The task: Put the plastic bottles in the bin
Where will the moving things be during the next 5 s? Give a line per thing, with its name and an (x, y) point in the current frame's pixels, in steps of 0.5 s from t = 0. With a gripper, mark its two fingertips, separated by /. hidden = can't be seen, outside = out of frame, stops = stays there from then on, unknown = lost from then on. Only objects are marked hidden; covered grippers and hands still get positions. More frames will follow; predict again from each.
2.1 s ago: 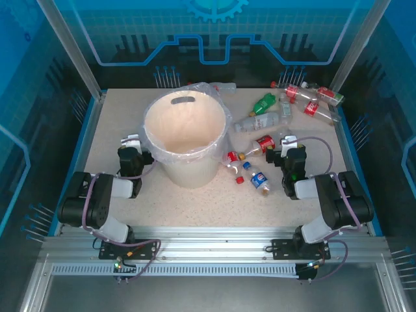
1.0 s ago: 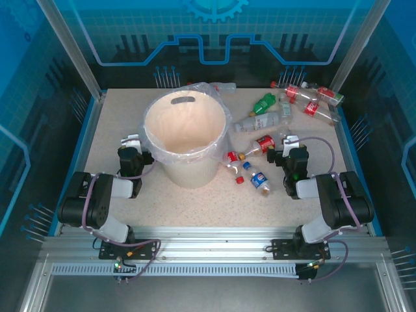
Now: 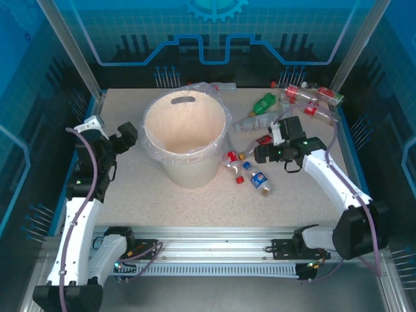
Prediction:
blue-capped Pepsi bottle: (258, 179) (258, 179) (261, 178) (263, 172) (258, 123) (221, 121) (184, 132) (187, 143) hidden (189, 162) (189, 162)
robot's left gripper: (106, 138)/(128, 126) (133, 127)/(154, 119) (145, 131)/(159, 129) (144, 126)/(155, 124) (147, 122)/(153, 122) (150, 121)/(154, 121) (151, 121)/(155, 120) (153, 120)/(156, 119) stops
robot's right gripper: (259, 155)/(281, 152) (253, 179)/(272, 175) (254, 184)/(269, 181) (258, 178)/(267, 177) (256, 125)/(266, 122) (194, 117)/(202, 111) (182, 142)/(189, 136) (183, 157)/(194, 148) (181, 150)/(197, 134) (210, 114)/(232, 97) (264, 128)/(287, 133)

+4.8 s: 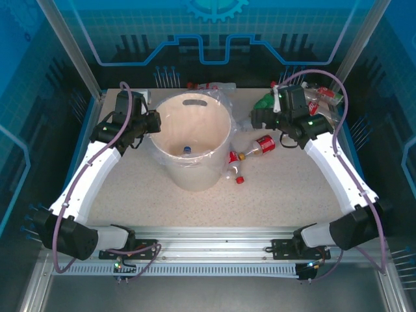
yellow-capped bottle with red label: (265, 144) (265, 144) (264, 143) (270, 131) (279, 112) (281, 99) (247, 110) (213, 122) (194, 132) (195, 141) (196, 149)
robot's right gripper: (256, 116)/(281, 115) (260, 136)/(280, 145) (258, 140)/(275, 151) (263, 142)/(276, 150) (272, 130)/(285, 137) (267, 88)/(284, 91) (197, 96)/(212, 91) (185, 129)/(198, 122) (187, 142)/(203, 131) (184, 140)/(203, 127) (215, 105)/(238, 92)

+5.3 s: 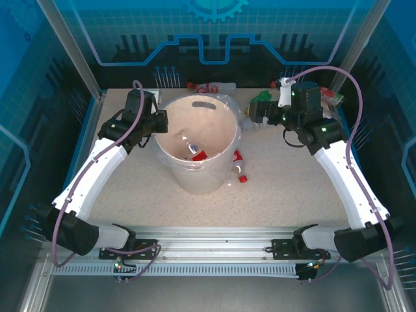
cream bin with plastic liner: (198, 142) (187, 144) (151, 148) (152, 146) (165, 147) (179, 149) (192, 152) (198, 153) stops
blue-capped Pepsi bottle: (197, 161) (188, 163) (153, 167) (156, 166) (169, 166) (182, 166) (194, 169) (203, 169) hidden hidden hidden
yellow-capped bottle with red label: (197, 155) (188, 156) (155, 161) (157, 160) (169, 161) (181, 162) (194, 165) (202, 164) stops
red-capped cola bottle: (236, 158) (233, 159) (233, 159) (233, 159) (239, 145) (245, 127) (247, 93) (196, 93) (189, 121) (194, 138) (194, 140)
robot's left gripper: (162, 118)/(164, 118) (150, 120)/(152, 120) (109, 134)/(110, 133) (111, 135)/(112, 135) (120, 132)/(121, 132) (145, 125)/(147, 125) (160, 125)/(161, 125) (166, 126)/(167, 126) stops
robot's right gripper: (253, 107)/(277, 106) (242, 135)/(263, 135) (222, 153)/(241, 150) (226, 157)/(240, 154) (228, 154)/(239, 152) (240, 130)/(251, 128) (246, 98)/(258, 94) (191, 100)/(201, 93) (185, 135)/(193, 128) (193, 148)/(201, 141) (194, 151)/(202, 143)

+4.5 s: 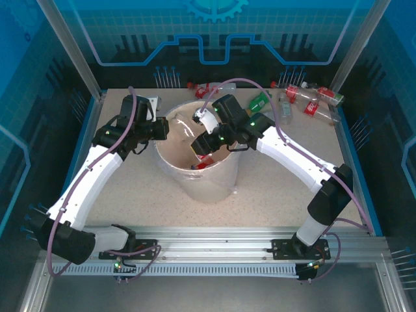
cream bin with plastic liner: (198, 150) (198, 150) (197, 150) (190, 145) (181, 142) (173, 141) (165, 141) (164, 141) (164, 142) (165, 142) (170, 143)
blue-capped Pepsi bottle: hidden hidden (203, 168) (194, 163) (184, 160) (177, 160) (170, 160) (169, 161) (169, 161) (170, 162) (174, 161)
yellow-capped bottle with red label: (204, 163) (204, 163) (203, 163) (194, 158) (184, 154) (177, 153) (170, 152) (169, 153) (170, 153) (171, 154) (175, 154)
red-capped cola bottle: (194, 138) (194, 140) (194, 157) (187, 162) (178, 159) (172, 159) (165, 159) (163, 159) (164, 160) (164, 161) (168, 160)
red-capped cola bottle: (207, 98) (207, 98) (207, 98) (207, 98) (207, 98) (207, 98) (207, 98) (208, 98) (210, 97) (214, 92) (227, 76)
robot's left gripper: (165, 126)/(166, 126) (165, 126)/(166, 126) (165, 126)/(166, 126) (160, 122)/(161, 122) (129, 120)/(130, 120) (123, 125)/(124, 125) (124, 125)/(126, 125) (125, 125)/(126, 125) (124, 126)/(126, 126) (126, 127)/(127, 126) (130, 125)/(131, 125)
robot's right gripper: (193, 148)/(201, 141) (194, 151)/(202, 143) (191, 149)/(203, 138) (190, 133)/(202, 117) (217, 89)/(235, 78) (209, 101)/(226, 95) (208, 111)/(225, 106) (211, 108)/(224, 108) (214, 109)/(223, 109) (222, 105)/(232, 104) (246, 91)/(257, 87)

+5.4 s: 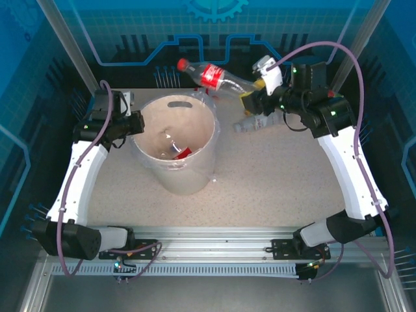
cream bin with plastic liner: (177, 142) (187, 135) (192, 138) (192, 139) (191, 139) (189, 138) (181, 137) (174, 134) stops
blue-capped Pepsi bottle: (181, 159) (189, 151) (195, 155) (193, 157) hidden hidden (188, 154) (181, 153) stops
yellow-capped bottle with red label: (181, 153) (191, 152) (196, 155) (196, 155) (198, 154) (195, 152) (187, 148) (181, 145) stops
red-capped cola bottle: (175, 159) (182, 158) (185, 160) (185, 161) (186, 160) (185, 158) (179, 155) (172, 153) stops
red-capped cola bottle: (220, 80) (201, 111) (190, 128) (186, 139) (184, 142) (180, 141) (171, 139) (160, 137) (156, 138) stops
robot's left gripper: (140, 122)/(141, 121) (149, 108)/(151, 108) (157, 111)/(159, 111) (159, 115)/(160, 115) (159, 114)/(161, 114) (160, 116)/(161, 116) (145, 116)/(146, 116) (136, 118)/(137, 118) (133, 119)/(134, 119) stops
robot's right gripper: (243, 96)/(254, 87) (225, 122)/(233, 109) (212, 130)/(218, 117) (205, 142)/(211, 124) (203, 142)/(210, 120) (216, 118)/(231, 94) (241, 87)/(261, 80) (232, 91)/(248, 95) (222, 89)/(239, 94) (219, 97)/(234, 101) (213, 101)/(229, 102)

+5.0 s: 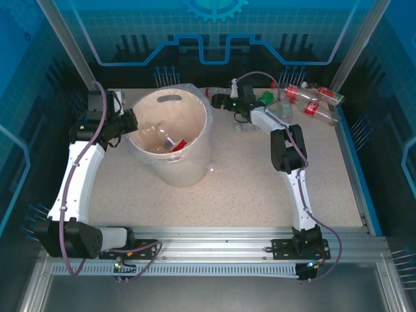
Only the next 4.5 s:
cream bin with plastic liner: (171, 134) (170, 134) (170, 134) (166, 133) (149, 127) (148, 126) stops
blue-capped Pepsi bottle: (178, 153) (178, 153) (178, 153) (175, 152) (156, 147) stops
yellow-capped bottle with red label: (178, 146) (178, 146) (178, 145) (174, 144) (157, 138) (157, 138) stops
red-capped cola bottle: (170, 154) (170, 154) (170, 154) (166, 153) (149, 147) stops
red-capped cola bottle: (154, 138) (153, 138) (153, 138) (148, 138) (133, 135) (132, 135) stops
small red-capped water bottle: (216, 93) (216, 92) (214, 93) (213, 93) (213, 92) (209, 94) (202, 97) (205, 96) stops
robot's left gripper: (132, 120)/(133, 120) (131, 120)/(132, 120) (131, 120)/(133, 120) (126, 122)/(127, 121) (106, 122)/(107, 122) stops
robot's right gripper: (213, 101)/(228, 102) (218, 89)/(234, 91) (217, 94)/(232, 96) (208, 110)/(224, 109) (219, 86)/(236, 87) (212, 100)/(226, 101) (199, 107)/(215, 101) (204, 99)/(221, 95) (210, 95)/(226, 96) (208, 102)/(221, 103)

